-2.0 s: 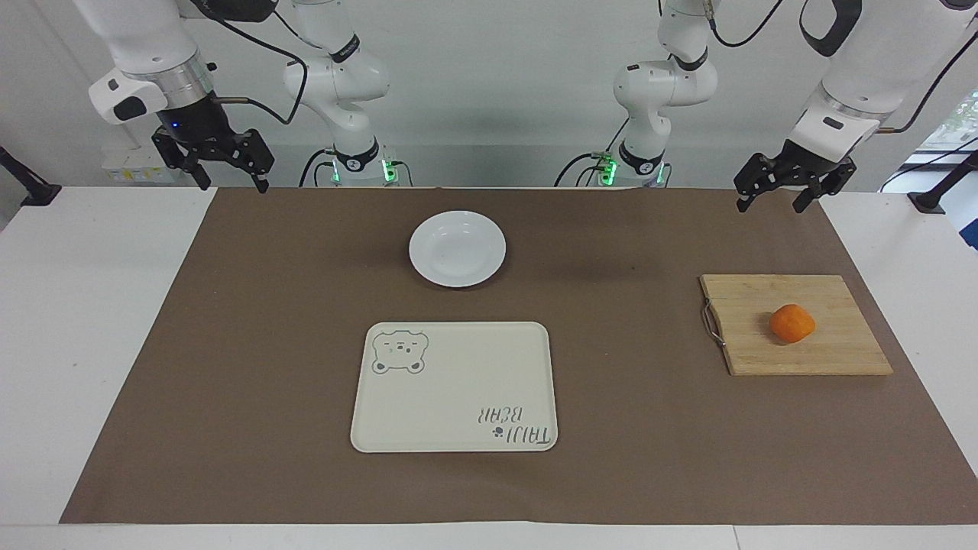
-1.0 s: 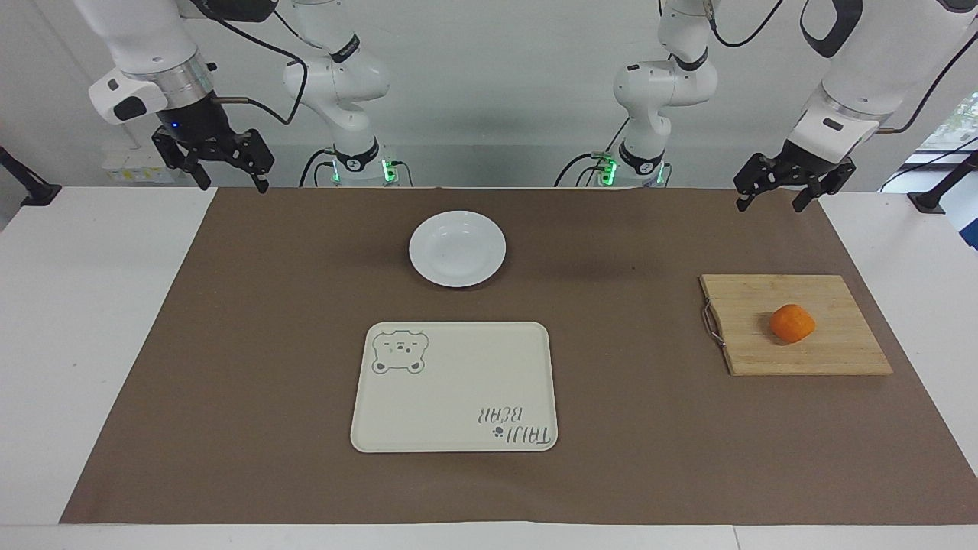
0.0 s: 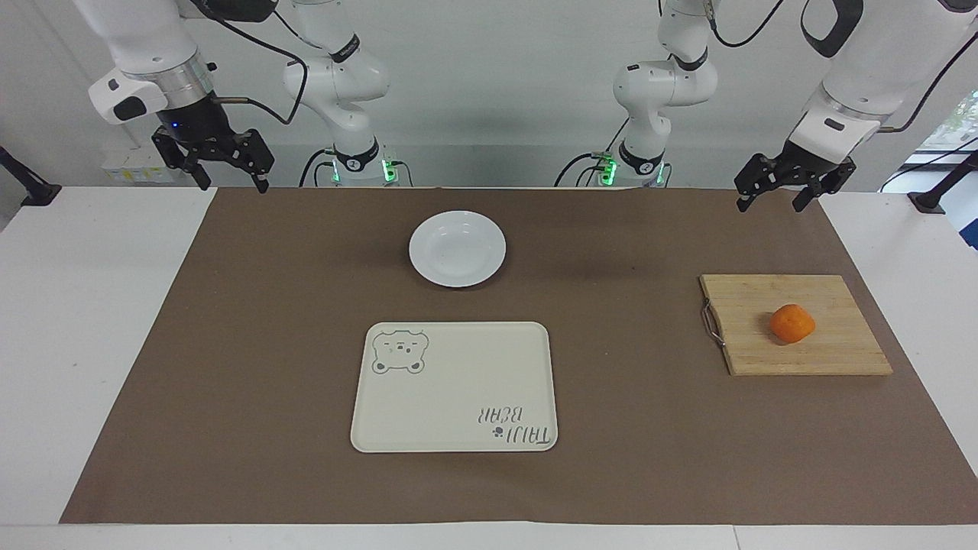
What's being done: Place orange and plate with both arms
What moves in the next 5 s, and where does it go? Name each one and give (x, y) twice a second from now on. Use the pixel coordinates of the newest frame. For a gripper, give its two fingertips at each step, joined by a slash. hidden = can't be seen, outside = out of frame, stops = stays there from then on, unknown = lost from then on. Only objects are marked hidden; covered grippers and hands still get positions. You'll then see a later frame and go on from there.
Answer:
orange: (792, 322) (792, 322) (792, 322) (792, 322) (792, 322) (792, 322) (792, 322) (794, 323) (777, 318) (705, 312) (685, 307)
robot's left gripper: (742, 208)/(794, 207) (750, 214)/(801, 211) (777, 249)/(825, 246) (793, 288)/(838, 284) (786, 314)/(828, 310) (780, 325)/(820, 321) (773, 331)/(807, 328) (776, 329)/(812, 328) (748, 327)/(786, 324) (679, 321)/(717, 317) (587, 302)/(624, 296)

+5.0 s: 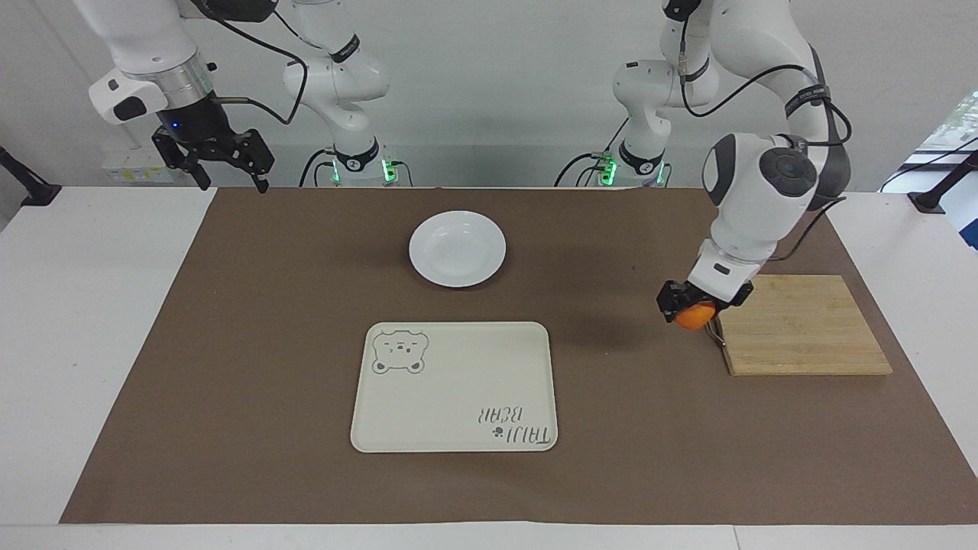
orange: (694, 310) (522, 256) (476, 242) (463, 250) stops
robot's left gripper: (592, 304)/(629, 298) (505, 267)/(541, 261) (458, 252)/(490, 250) (446, 257)/(480, 254) (476, 270)/(516, 266) (564, 303)/(607, 301) (661, 289)/(708, 291) (714, 243)/(765, 246) (730, 216)/(784, 218) stops
robot's right gripper: (209, 186)/(263, 190) (209, 186)/(263, 190) (209, 186)/(263, 190) (209, 186)/(263, 190) (209, 186)/(263, 190) (209, 186)/(263, 190) (209, 186)/(263, 190) (209, 187)/(263, 190) (262, 215)/(311, 212) (343, 248)/(382, 236) (375, 258)/(405, 242)

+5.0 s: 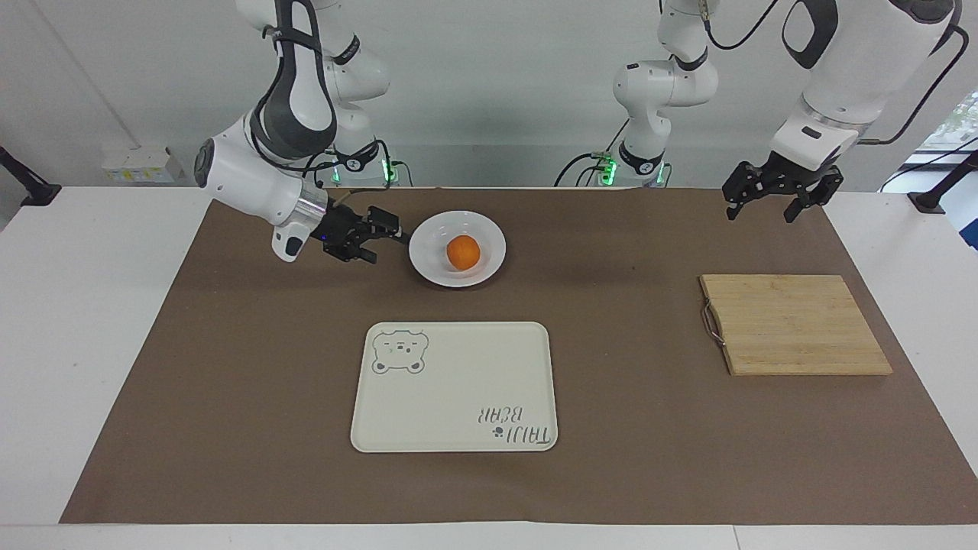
orange: (463, 252) (463, 252) (463, 252) (463, 252) (463, 252) (466, 259) (478, 265) (494, 253) (495, 269) (497, 298) (485, 345)
white plate: (457, 247) (457, 247) (457, 247) (457, 247) (458, 248) (461, 250) (467, 253) (472, 262) (475, 286) (473, 309) (461, 361)
robot's right gripper: (377, 260)/(407, 243) (390, 266)/(414, 249) (396, 268)/(418, 253) (412, 264)/(435, 250) (413, 260)/(435, 247) (424, 256)/(430, 253) (430, 257)/(432, 256) (439, 269)/(440, 268) (435, 295)/(436, 294) (415, 332)/(416, 332) (411, 375)/(412, 374)

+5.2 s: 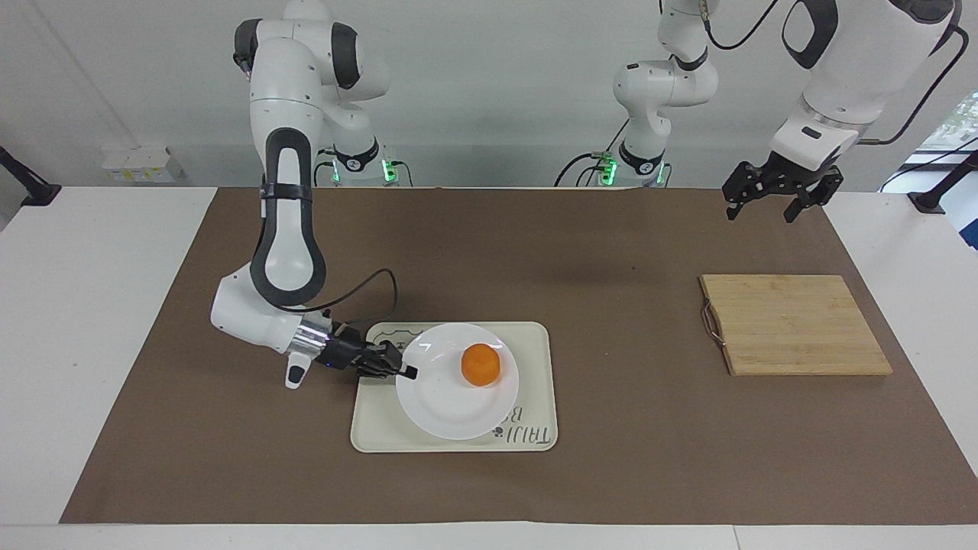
robot's right gripper: (417, 375)/(418, 375) (426, 374)/(428, 373) (422, 376)/(423, 375) (408, 375)/(425, 366) (368, 365)/(398, 354) (296, 340)/(340, 336) (246, 298)/(295, 297) (208, 252)/(259, 252) (191, 212)/(244, 213) (201, 199)/(253, 199) (200, 193)/(254, 195)

